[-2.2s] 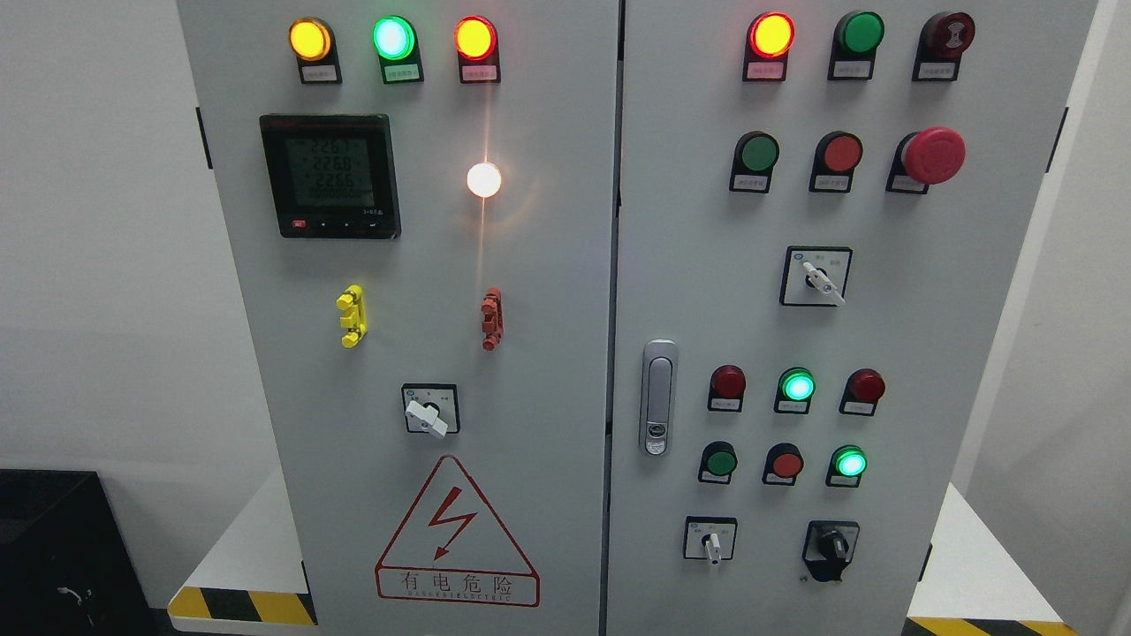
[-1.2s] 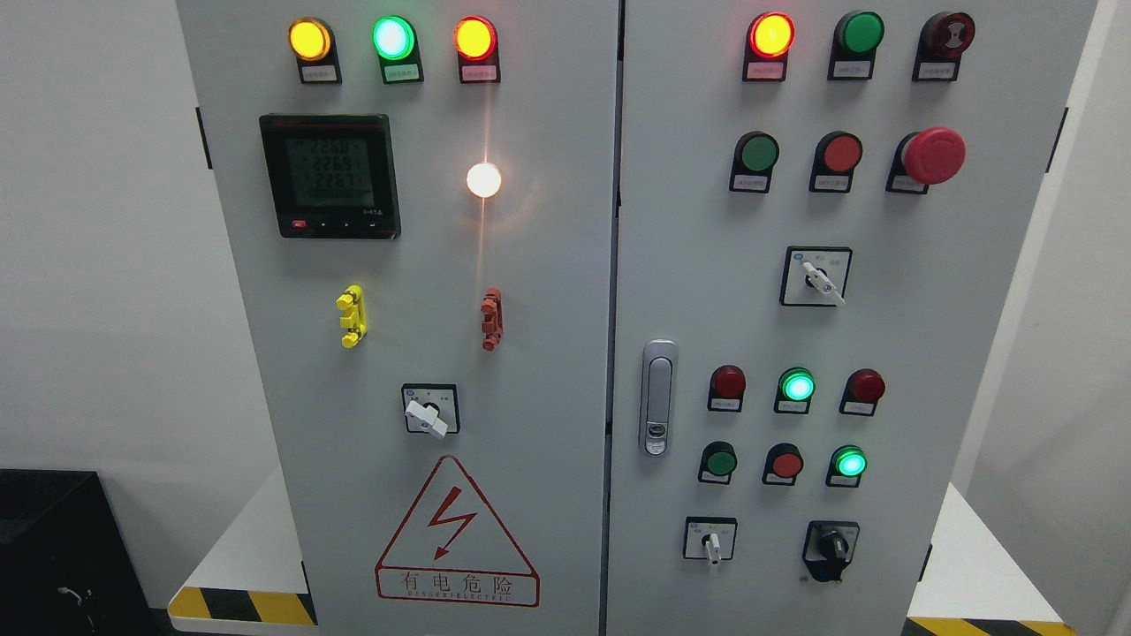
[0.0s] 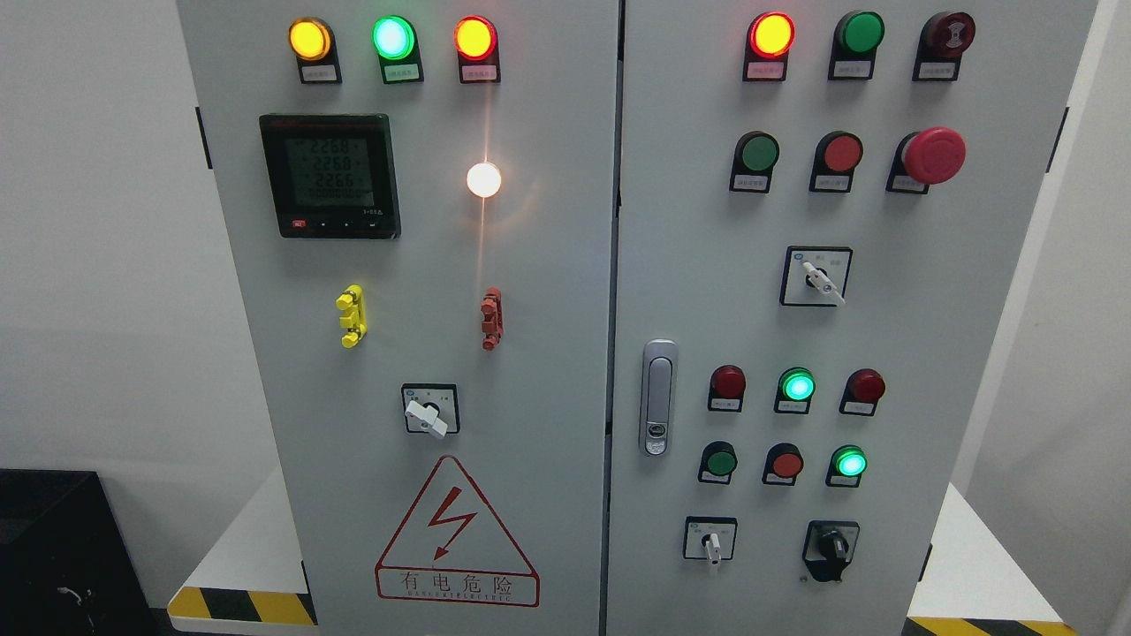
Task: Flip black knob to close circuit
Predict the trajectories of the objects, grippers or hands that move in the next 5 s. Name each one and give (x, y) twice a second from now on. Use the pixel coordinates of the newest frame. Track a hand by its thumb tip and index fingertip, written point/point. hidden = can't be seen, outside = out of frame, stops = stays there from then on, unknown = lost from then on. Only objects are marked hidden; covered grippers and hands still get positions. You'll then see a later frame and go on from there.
right robot hand: outside outside outside outside outside outside outside outside outside (792, 624)/(862, 629) (796, 601)/(864, 608)

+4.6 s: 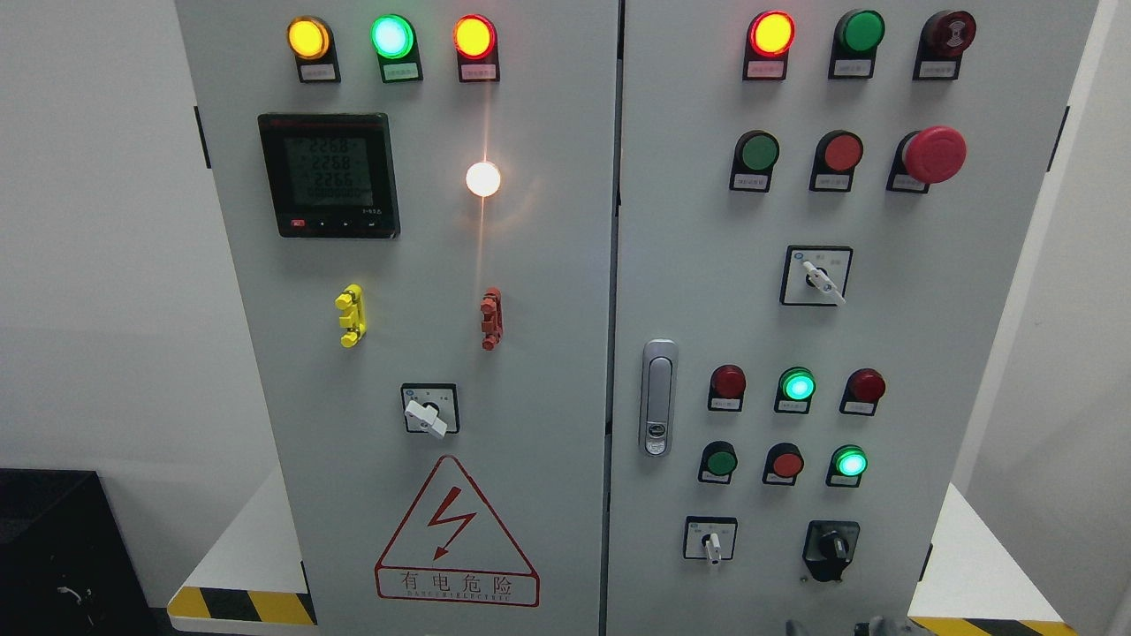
right robot hand: (792, 624)/(862, 629) (797, 595)/(864, 602) (800, 584)/(868, 591) (803, 575)/(872, 583) (807, 571)/(876, 579) (812, 570)/(879, 577) (816, 569)/(884, 576) (820, 570)/(891, 577) (827, 571)/(899, 577) (834, 571)/(907, 574) (840, 572)/(911, 573)

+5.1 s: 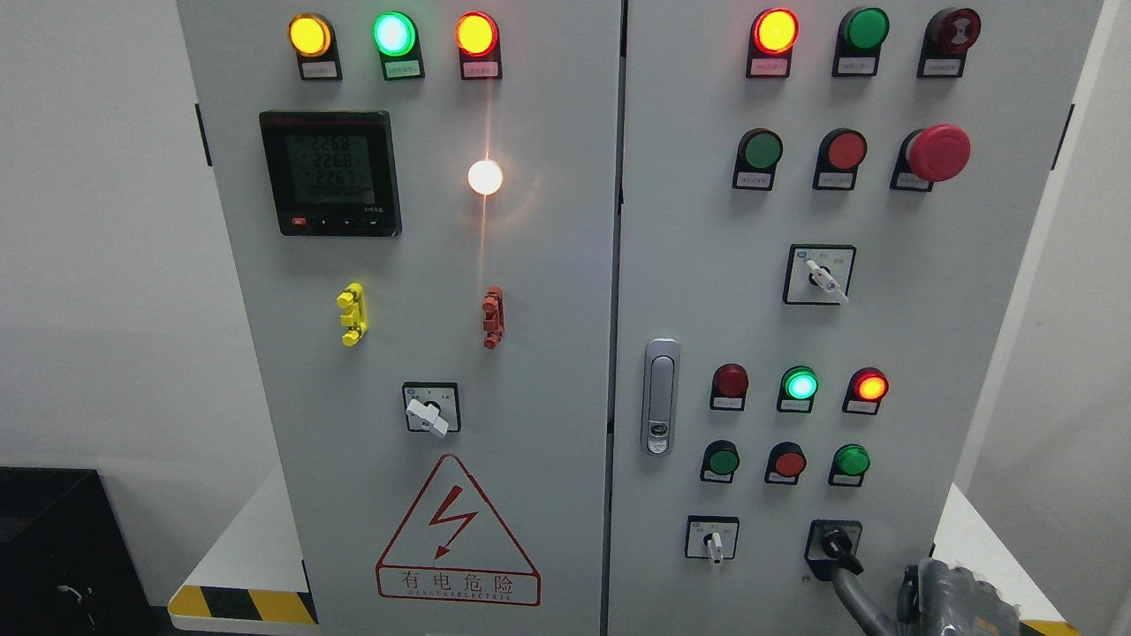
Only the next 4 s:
right robot hand: (841, 572)/(912, 572) (841, 572)/(912, 572) (837, 570)/(908, 570) (825, 563)/(895, 566) (814, 575)/(881, 580) (818, 606)/(887, 611) outside outside (854, 615)/(937, 634)

